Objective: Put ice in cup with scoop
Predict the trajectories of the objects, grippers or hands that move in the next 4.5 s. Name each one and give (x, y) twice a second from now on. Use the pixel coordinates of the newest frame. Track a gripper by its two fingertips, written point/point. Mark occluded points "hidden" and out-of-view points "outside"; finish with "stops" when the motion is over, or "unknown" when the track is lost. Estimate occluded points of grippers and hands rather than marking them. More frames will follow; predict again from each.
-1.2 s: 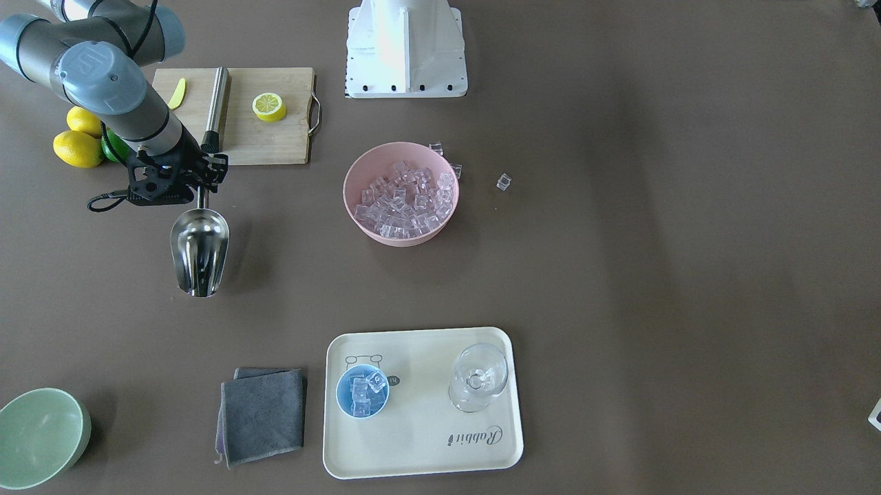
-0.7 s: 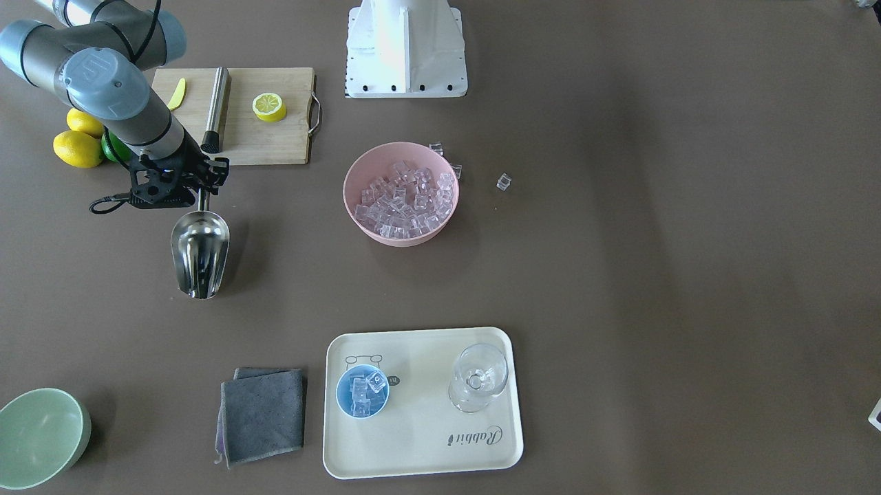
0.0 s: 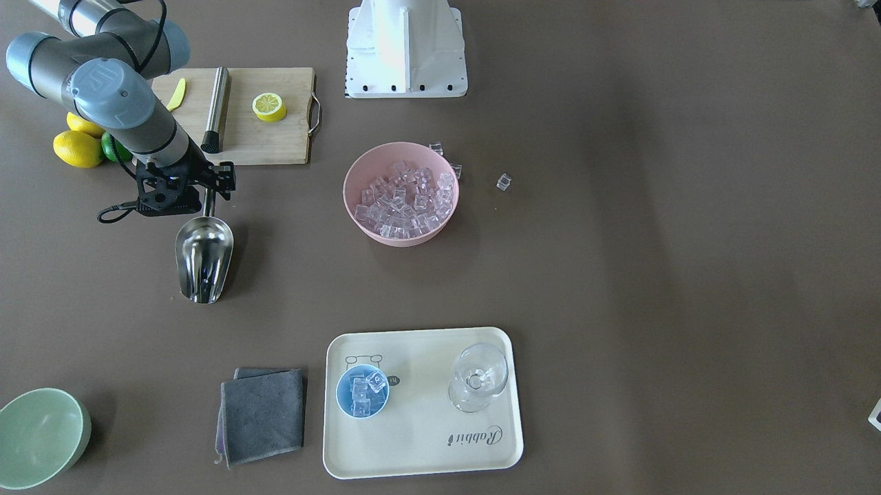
robot's right gripper: (225, 196)/(201, 198) (237, 192)/(189, 197) (228, 194)/(180, 199) (144, 204)/(88, 207) (3, 197)/outside outside outside stops

